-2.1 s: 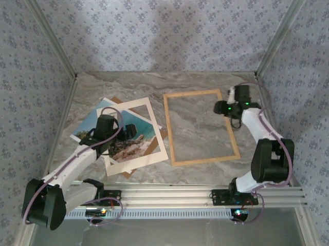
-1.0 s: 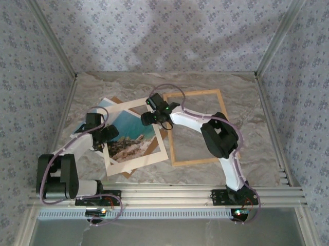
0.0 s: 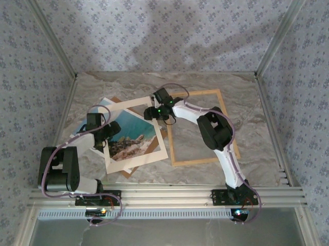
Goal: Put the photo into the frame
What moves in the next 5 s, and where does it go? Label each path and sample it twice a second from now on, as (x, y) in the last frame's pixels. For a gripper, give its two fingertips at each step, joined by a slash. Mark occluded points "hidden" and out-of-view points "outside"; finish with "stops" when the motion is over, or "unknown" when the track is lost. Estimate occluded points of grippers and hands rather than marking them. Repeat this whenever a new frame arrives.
cream mat border: (133, 134) (132, 133) (130, 134) (130, 135) (130, 135) (130, 135) (131, 135) (132, 134) (132, 134) (138, 133) (170, 125)
robot's left gripper: (105, 136)/(117, 128) (105, 136)/(117, 128) (105, 136)/(117, 128) (105, 136)/(117, 128) (105, 136)/(117, 128) (106, 136)/(118, 128) (107, 137)/(119, 129) (108, 137)/(119, 129) (108, 137)/(119, 129) (105, 130)/(116, 121) (107, 127)/(119, 118)
robot's right gripper: (146, 117)/(156, 117) (148, 115)/(156, 117) (149, 119)/(155, 119) (151, 119)/(156, 119) (151, 119)/(154, 119) (151, 121)/(155, 120) (151, 117)/(155, 118) (153, 117)/(156, 117) (154, 118)/(154, 118) (156, 114)/(156, 114) (192, 101)/(193, 101)

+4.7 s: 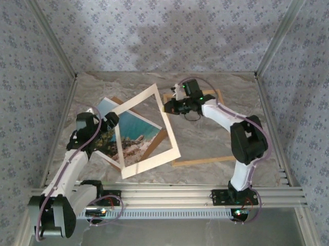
cream mat border: (142, 132) (189, 121) (196, 120) (199, 121) (200, 123) (200, 124) stops
robot's left gripper: (104, 125)/(115, 116) (110, 128)/(122, 120) (112, 130)/(124, 123) (114, 133)/(126, 125) (115, 133)/(127, 126) (115, 133)/(127, 126) (115, 133)/(127, 127) (114, 133)/(126, 127) (113, 133)/(126, 127) stops
robot's right gripper: (163, 110)/(163, 110) (206, 98)/(206, 98) (216, 94)/(216, 94) (222, 100)/(222, 100) (222, 106)/(222, 106) (221, 110)/(221, 110) (220, 113)/(223, 114) (220, 110)/(227, 111) (213, 105)/(221, 106) (212, 108)/(221, 109) (176, 134)/(184, 133)

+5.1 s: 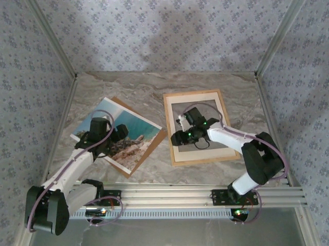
robot's left gripper: (111, 136)/(124, 130) (111, 138)/(124, 131) (111, 138)/(124, 132) (111, 139)/(125, 132) (111, 140)/(125, 134) (109, 140)/(123, 133) (106, 134)/(120, 126) (103, 133)/(116, 125) (102, 144)/(115, 136) stops
robot's right gripper: (173, 142)/(180, 141) (170, 152)/(177, 152) (170, 152)/(177, 152) (173, 157)/(180, 156) (173, 158)/(180, 157) (170, 143)/(176, 143) (148, 130)/(157, 129) (144, 124)/(154, 120) (147, 126)/(158, 122) (150, 130)/(160, 125) (150, 130)/(159, 127)

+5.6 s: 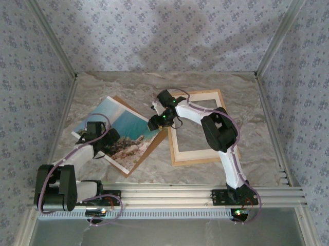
seascape photo: (117, 133) (117, 132) (117, 132) (118, 133) (118, 133) (118, 133) (118, 133) (129, 121) (186, 85) (214, 84) (208, 110)
robot's left gripper: (103, 144)/(115, 135) (103, 144)/(115, 135) (103, 144)/(116, 135) (103, 144)/(116, 135) (103, 143)/(116, 135) (103, 143)/(116, 135) (103, 143)/(116, 134) (106, 141)/(118, 131) (107, 126)/(116, 117) (109, 131)/(118, 121) (110, 133)/(119, 123)
robot's right gripper: (150, 129)/(159, 127) (150, 128)/(158, 127) (149, 127)/(158, 126) (149, 126)/(155, 128) (151, 125)/(157, 127) (152, 122)/(157, 125) (153, 128)/(156, 129) (156, 123)/(156, 123) (224, 84)/(224, 84) (215, 117)/(216, 116) (198, 130)/(198, 130)

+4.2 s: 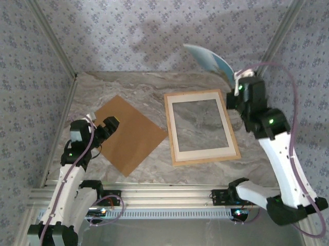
seascape photo: (217, 68) (211, 94) (205, 118) (201, 124) stops
robot's left gripper: (108, 129)/(117, 120) (109, 132)/(118, 122) (110, 134)/(119, 124) (111, 135)/(119, 125) (111, 135)/(120, 126) (111, 136)/(120, 127) stops
robot's right gripper: (235, 91)/(236, 91) (208, 125)/(208, 125) (193, 136)/(193, 136) (190, 147)/(190, 146) (186, 147)/(187, 146) (185, 148)/(185, 147) (186, 147)/(186, 146) (185, 148)/(185, 148) (185, 148)/(186, 147) (180, 153)/(186, 146) (179, 142)/(188, 139)

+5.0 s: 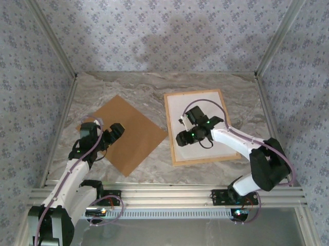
brown backing board: (122, 133) (122, 133) (122, 133) (122, 133) (122, 134) (123, 137) (123, 138) stops
robot's left gripper: (113, 137)/(122, 128) (114, 138)/(124, 129) (114, 138)/(124, 129) (115, 142)/(127, 134) (98, 147)/(111, 136) (94, 151)/(107, 139) stops
robot's right gripper: (179, 142)/(188, 139) (183, 150)/(191, 149) (182, 151)/(190, 150) (167, 141)/(177, 138) (145, 125)/(157, 121) (144, 127)/(156, 124) (148, 138)/(157, 137) (145, 126)/(155, 124) (142, 130)/(151, 128) (145, 131)/(152, 131) (147, 129)/(151, 129)

